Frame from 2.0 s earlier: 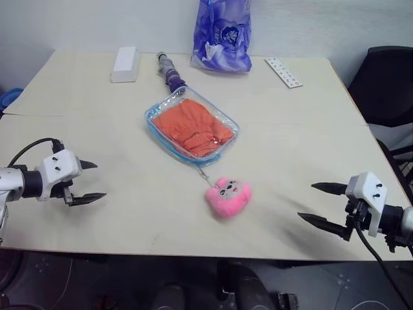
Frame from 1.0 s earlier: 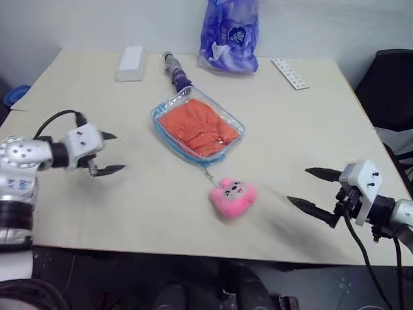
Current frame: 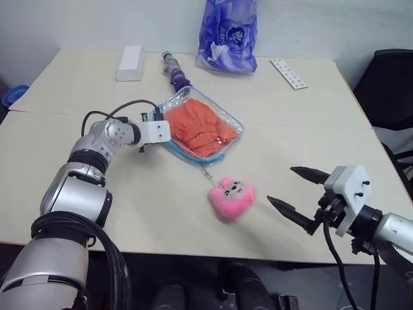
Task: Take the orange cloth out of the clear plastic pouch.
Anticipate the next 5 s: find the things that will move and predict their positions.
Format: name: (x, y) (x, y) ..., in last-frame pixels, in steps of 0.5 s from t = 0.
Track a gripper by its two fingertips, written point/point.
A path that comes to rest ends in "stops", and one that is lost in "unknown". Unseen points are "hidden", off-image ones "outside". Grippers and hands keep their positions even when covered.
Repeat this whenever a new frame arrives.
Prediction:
clear plastic pouch with blue trim: (197, 127) (199, 127) (212, 141) (209, 135) (206, 135) (200, 135) stops
orange cloth: (197, 127) (198, 127) (212, 141) (210, 136) (207, 137) (201, 137) stops
pink plush keychain: (232, 198) (232, 198) (236, 200) (234, 198) (228, 198) (194, 187) (197, 185) stops
left gripper: (163, 123)/(166, 142) (165, 129)/(169, 140) (181, 158)/(186, 166) (184, 150)/(194, 160) (150, 155)/(161, 173) (161, 167)/(168, 190) (188, 177)/(190, 201) (188, 178)/(191, 194) (185, 181)/(187, 189) stops
right gripper: (290, 169)/(267, 196) (291, 170)/(268, 197) (283, 172)/(261, 200) (280, 174)/(258, 201) (244, 187)/(234, 204) (205, 184)/(198, 190) (208, 180)/(199, 196) (251, 149)/(240, 173) (234, 155)/(232, 165) (231, 160)/(230, 168) (226, 156)/(226, 166)

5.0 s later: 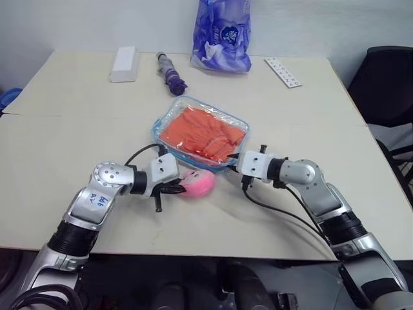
clear plastic pouch with blue trim: (202, 134) (205, 144) (208, 154) (210, 159) (210, 158) (211, 158) (217, 157) (220, 156) stops
orange cloth: (203, 135) (206, 145) (209, 154) (210, 159) (211, 158) (212, 158) (219, 158) (222, 157) (225, 156) (223, 156) (221, 156)
pink plush keychain: (196, 183) (168, 182) (140, 182) (134, 171) (136, 166) (137, 167) (143, 166) (143, 167) (143, 168) (146, 167) (147, 167)
left gripper: (185, 181)/(187, 189) (157, 180)/(159, 190) (128, 179)/(132, 191) (128, 160)/(129, 179) (126, 155)/(126, 173) (111, 163)/(119, 187) (137, 147)/(143, 171) (166, 150)/(170, 166) (196, 152)/(197, 160) (202, 156)/(203, 164) (209, 156)/(211, 164)
right gripper: (226, 156)/(226, 166) (237, 163)/(237, 176) (248, 170)/(247, 186) (259, 189)/(254, 213) (263, 193)/(254, 217) (263, 188)/(254, 212) (260, 188)/(253, 208) (256, 190)/(251, 203) (252, 191)/(250, 198) (236, 186)/(235, 189) (223, 184)/(222, 187)

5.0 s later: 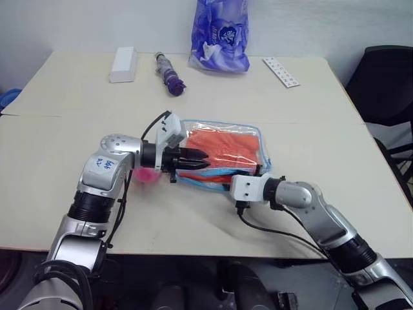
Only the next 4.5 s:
orange cloth: (221, 156) (220, 155) (220, 154) (219, 153) (217, 150) (220, 154) (240, 181) (270, 194) (296, 161) (300, 156)
left gripper: (209, 156)/(211, 164) (196, 157)/(195, 178) (202, 163)/(201, 176) (205, 158)/(206, 165) (207, 152)/(210, 157) (209, 149)/(212, 154) (209, 144)/(212, 149) (202, 149)/(204, 154) (198, 164)/(201, 169) (168, 143)/(178, 160)
right gripper: (223, 184)/(222, 187) (224, 173)/(219, 183) (224, 170)/(219, 182) (221, 167)/(220, 174) (217, 165)/(216, 168) (221, 172)/(219, 176) (250, 201)/(249, 205) (286, 212)/(286, 217) (298, 178)/(296, 183) (331, 164)/(313, 180)

